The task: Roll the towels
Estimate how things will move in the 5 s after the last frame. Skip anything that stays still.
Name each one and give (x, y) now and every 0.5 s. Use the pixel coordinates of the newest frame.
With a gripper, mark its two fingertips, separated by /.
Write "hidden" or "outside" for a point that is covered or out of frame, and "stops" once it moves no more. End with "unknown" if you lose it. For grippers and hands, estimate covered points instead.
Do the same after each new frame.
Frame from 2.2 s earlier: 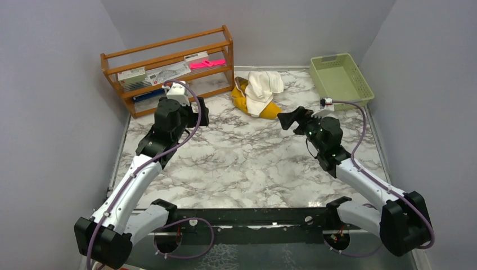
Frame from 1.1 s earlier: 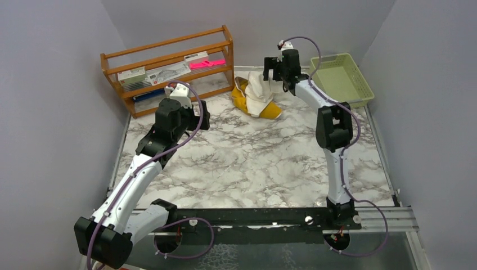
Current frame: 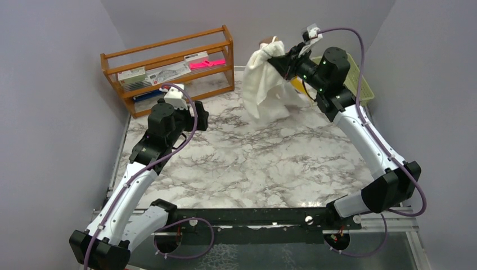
white towel: (265, 88) (254, 119) (247, 136) (247, 136) (249, 132) (254, 119) (270, 93) (271, 94) (270, 94) (263, 96) (255, 97)
yellow towel: (289, 83) (276, 110) (271, 128) (271, 128) (270, 117) (268, 92) (271, 47) (273, 58) (268, 72) stops
robot's left gripper: (183, 110)/(207, 112) (190, 121)/(211, 121) (213, 133)/(232, 133) (229, 138)/(240, 139) (218, 132)/(218, 132) (189, 121)/(190, 121) (192, 125)/(192, 125) (199, 129)/(199, 129) (201, 130)/(208, 129) (201, 129)/(208, 128) (195, 118)/(202, 117)
robot's right gripper: (270, 59)/(272, 58) (256, 107)/(271, 100) (269, 106)/(285, 105) (275, 121)/(290, 123) (277, 123)/(278, 123) (276, 71)/(277, 71) (288, 3)/(289, 3) (276, 43)/(284, 43) (281, 87)/(292, 88) (283, 96)/(284, 96) (272, 70)/(273, 70)

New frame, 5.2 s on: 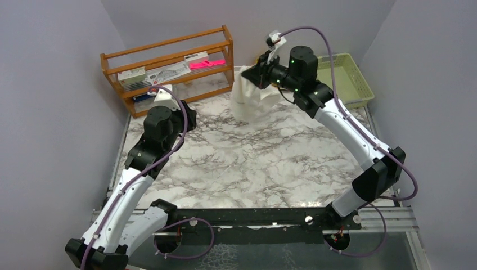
white towel: (252, 98) (237, 121) (232, 140) (228, 144) (224, 141) (229, 134) (241, 128) (238, 140) (235, 149) (241, 141) (236, 109)
robot's left gripper: (185, 112)/(195, 111) (176, 111)/(187, 109) (194, 146)/(204, 144) (204, 144)/(214, 142) (210, 141)/(210, 141) (250, 98)/(251, 99) (259, 82)/(259, 83) (196, 102)/(197, 102) (178, 116)/(179, 116) (172, 112)/(173, 112) (167, 80)/(168, 80)
robot's right gripper: (244, 72)/(245, 71) (236, 87)/(246, 80) (254, 127)/(267, 122) (254, 132)/(267, 127) (254, 137)/(267, 133) (285, 111)/(302, 112) (309, 102)/(327, 106) (278, 124)/(294, 124) (267, 139)/(279, 137) (279, 134)/(280, 134) (287, 81)/(288, 81)

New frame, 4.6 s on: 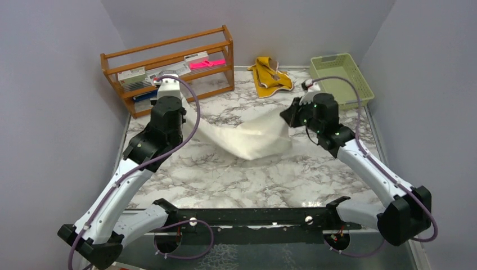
white towel: (244, 136) (234, 102) (252, 151) (252, 151) (252, 151) (250, 148) (247, 142) (236, 100) (236, 154) (239, 154) (243, 147)
robot's left gripper: (169, 104)/(169, 104) (156, 88)/(174, 88) (157, 120)/(185, 120) (195, 126)/(216, 130) (202, 125)/(219, 128) (215, 122)/(219, 122) (196, 113)/(197, 113) (146, 90)/(146, 89) (148, 114)/(149, 113) (181, 140)/(181, 140) (173, 118)/(190, 114)
robot's right gripper: (282, 113)/(282, 112) (294, 86)/(295, 86) (298, 108)/(299, 108) (301, 109)/(302, 110) (298, 118)/(299, 118) (297, 120)/(298, 120) (298, 111)/(299, 111) (324, 87)/(325, 87) (323, 105)/(324, 104) (293, 131)/(294, 131) (298, 99)/(309, 104)

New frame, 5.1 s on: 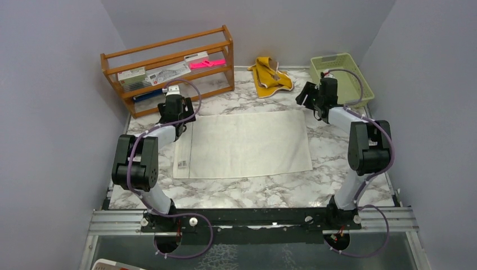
white towel: (244, 145) (244, 145) (244, 145) (244, 145) (245, 137) (248, 133) (249, 141) stops
robot's left gripper: (171, 117)/(189, 113) (173, 116)/(187, 115) (174, 117)/(183, 116) (178, 118)/(178, 118) (178, 115)/(178, 114) (175, 99)/(175, 99) (178, 128)/(178, 128) (173, 144)/(178, 141) (175, 150)/(182, 144) (177, 149)/(188, 141) (174, 151)/(185, 143)
robot's right gripper: (297, 98)/(308, 102) (297, 104)/(307, 106) (298, 109)/(308, 111) (304, 111)/(304, 111) (304, 105)/(305, 105) (312, 89)/(313, 89) (320, 116)/(320, 116) (315, 130)/(324, 137) (314, 121)/(325, 129) (310, 122)/(321, 129) (283, 130)/(292, 132)

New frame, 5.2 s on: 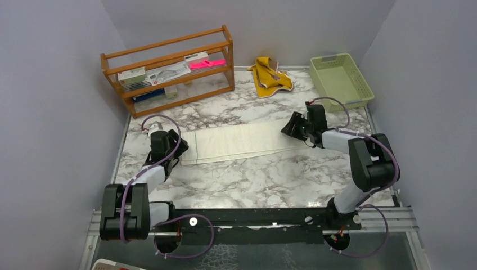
white towel: (249, 142) (248, 140) (248, 139) (247, 139) (247, 139) (246, 140) (232, 137) (231, 135) (245, 132) (256, 131) (258, 131)
robot's left gripper: (175, 149)/(185, 142) (183, 144)/(191, 139) (186, 153)/(194, 146) (182, 162)/(189, 153) (189, 154)/(194, 147) (190, 156)/(190, 156) (169, 138)/(169, 138) (165, 137)/(165, 137) (224, 110)/(225, 110) (267, 111)/(267, 111) (275, 111)/(276, 111)
robot's right gripper: (283, 130)/(292, 133) (284, 121)/(292, 125) (286, 116)/(294, 120) (284, 116)/(292, 120) (283, 120)/(290, 124) (283, 116)/(291, 120) (286, 107)/(296, 110) (286, 108)/(296, 112) (299, 95)/(313, 101) (317, 93)/(332, 101) (318, 92)/(333, 101)

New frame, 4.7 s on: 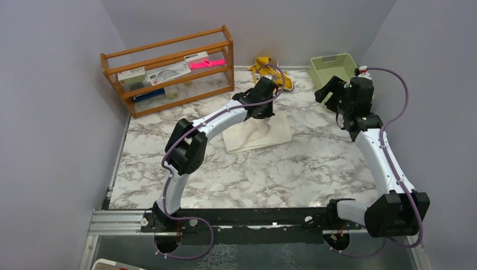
white towel: (257, 132) (258, 131) (260, 131) (262, 131) (263, 131) (263, 131) (263, 131) (251, 137) (240, 142) (232, 145) (232, 145)
robot's left gripper: (270, 114)/(270, 114) (275, 109)/(276, 109) (277, 112)/(277, 112) (275, 118)/(283, 118) (264, 117)/(279, 116) (243, 120)/(255, 119) (234, 119)/(246, 117) (218, 112)/(230, 109) (172, 107)/(185, 98) (158, 120)/(170, 110) (186, 149)/(197, 140)
robot's right gripper: (318, 92)/(333, 101) (318, 93)/(333, 101) (318, 95)/(333, 103) (317, 96)/(332, 104) (310, 100)/(324, 107) (288, 119)/(302, 123) (291, 121)/(297, 122) (291, 123)/(292, 123) (239, 104)/(240, 103) (253, 107)/(265, 105) (265, 124)/(275, 125)

